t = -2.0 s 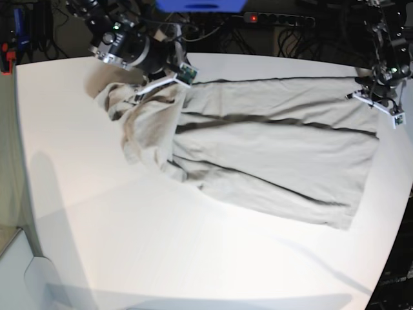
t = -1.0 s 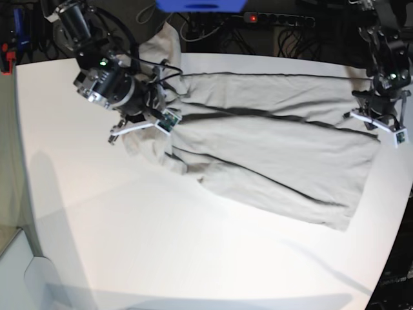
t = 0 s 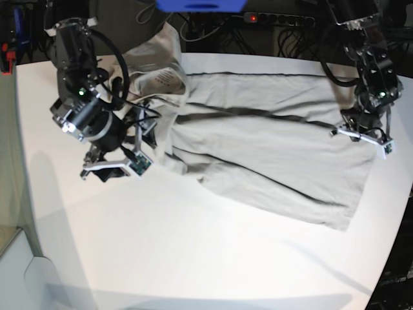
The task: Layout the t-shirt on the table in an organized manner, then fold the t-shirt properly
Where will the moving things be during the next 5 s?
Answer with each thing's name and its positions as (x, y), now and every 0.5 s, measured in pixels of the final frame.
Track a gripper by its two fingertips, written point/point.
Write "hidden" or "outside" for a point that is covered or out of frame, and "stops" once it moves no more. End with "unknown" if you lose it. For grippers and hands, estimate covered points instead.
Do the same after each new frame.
robot's left gripper: (352, 138)/(352, 138) (348, 124)/(348, 124) stops
robot's right gripper: (154, 148)/(132, 171) (161, 136)/(141, 156) (166, 133)/(165, 134) (220, 100)/(219, 101) (225, 85)/(224, 86) (216, 75)/(212, 101) (180, 130)/(168, 156) (151, 150)/(134, 172) (136, 138)/(117, 155) (150, 139)/(129, 154) (141, 132)/(118, 143)

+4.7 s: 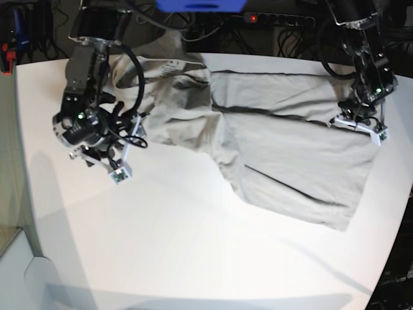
light grey t-shirt: (262, 129) (262, 129) (262, 129) (262, 129) (262, 129) (256, 132) (241, 138) (238, 144) (237, 149) stops
robot's left gripper: (348, 123)/(348, 123) (348, 123)/(348, 123) (348, 122)/(348, 122) (348, 122)/(348, 122) (349, 122)/(349, 122) (349, 122)/(349, 122) (349, 119)/(349, 119) (349, 116)/(349, 116) (350, 115)/(349, 115) (355, 115)/(355, 115) (355, 121)/(355, 121)
robot's right gripper: (140, 140)/(117, 152) (146, 126)/(123, 137) (161, 121)/(139, 131) (163, 136)/(142, 145) (158, 141)/(157, 141) (131, 156)/(130, 156) (107, 226)/(106, 227) (143, 286)/(142, 287) (136, 303)/(125, 306) (139, 253)/(115, 261) (150, 152)/(124, 163)

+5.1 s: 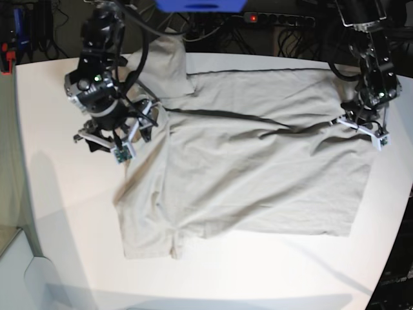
light grey t-shirt: (236, 151) (236, 151) (236, 151) (235, 151) (231, 151) (229, 151) stops
robot's left gripper: (351, 125)/(351, 125) (348, 120)/(348, 120) (348, 118)/(348, 119) (349, 118)/(348, 118) (349, 117)/(349, 117) (349, 117)/(349, 117) (348, 118)/(348, 118) (351, 116)/(342, 120) (359, 148)/(349, 152) (344, 193)/(342, 194) (344, 203)/(344, 203)
robot's right gripper: (149, 138)/(123, 149) (175, 105)/(150, 118) (174, 106)/(160, 113) (129, 151)/(128, 152) (102, 186)/(99, 187) (92, 193)/(76, 199) (108, 138)/(86, 147) (123, 108)/(102, 118) (127, 105)/(111, 112) (104, 155)/(99, 157) (115, 217)/(114, 217)

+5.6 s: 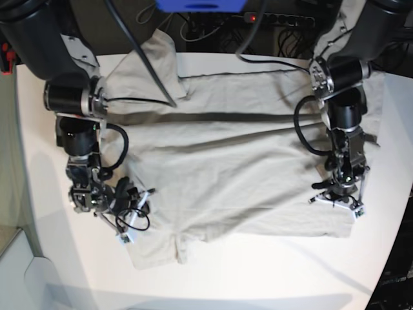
light grey t-shirt: (226, 151) (225, 151) (223, 152) (223, 152) (224, 152) (223, 153) (222, 153) (221, 154) (218, 155) (214, 158) (212, 159)
robot's left gripper: (333, 197)/(332, 197) (333, 196)/(332, 197) (328, 195)/(328, 195) (330, 192)/(330, 192) (335, 192)/(335, 192) (332, 192)/(332, 192) (344, 196)/(344, 196) (346, 168)/(346, 168) (346, 168)/(345, 168) (345, 175)/(345, 175) (336, 184)/(336, 184)
robot's right gripper: (147, 213)/(147, 214) (101, 215)/(100, 215) (99, 235)/(98, 235) (155, 224)/(155, 224) (146, 207)/(145, 207) (110, 218)/(109, 218) (104, 217)/(103, 217) (101, 180)/(101, 180) (102, 205)/(101, 205) (94, 236)/(93, 236) (87, 221)/(86, 221)

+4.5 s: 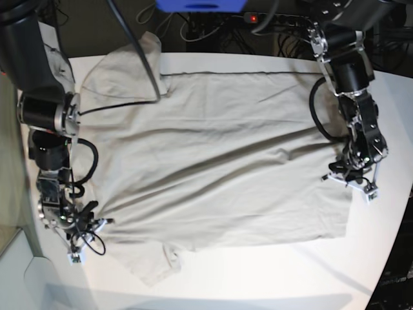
robot's left gripper: (345, 175)/(345, 175) (336, 184)/(336, 184) (329, 204)/(329, 204) (358, 201)/(358, 201) (370, 184)/(370, 184) (353, 143)/(353, 144) (352, 147)/(352, 147) (355, 148)/(355, 148) (360, 140)/(359, 140) (376, 133)/(376, 133) (381, 128)/(373, 129)
robot's right gripper: (94, 236)/(93, 236) (87, 221)/(86, 221) (90, 188)/(89, 188) (93, 166)/(92, 166) (105, 163)/(104, 163) (91, 178)/(90, 179) (98, 142)/(97, 142) (103, 110)/(102, 111) (109, 87)/(108, 88) (117, 71)/(116, 71) (114, 75)/(113, 76)

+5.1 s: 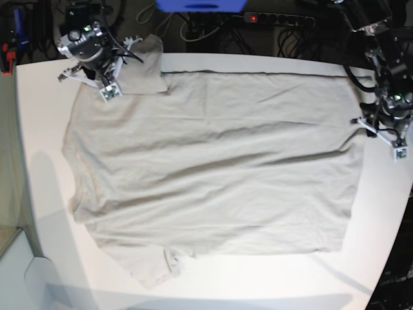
robot's left gripper: (385, 130)/(371, 132) (394, 100)/(369, 100) (382, 84)/(356, 84) (375, 92)/(351, 95) (361, 96)/(360, 97) (360, 96)/(358, 96) (360, 96)/(358, 96) (362, 93)/(360, 93) (362, 93)/(360, 93) (364, 94)/(362, 94) (381, 104)/(379, 104)
robot's right gripper: (114, 75)/(113, 76) (117, 86)/(108, 90) (116, 89)/(95, 99) (97, 92)/(75, 99) (90, 91)/(68, 97) (89, 76)/(67, 80) (105, 69)/(81, 72) (114, 70)/(91, 72) (112, 73)/(111, 73) (105, 88)/(103, 88) (98, 98)/(96, 99)

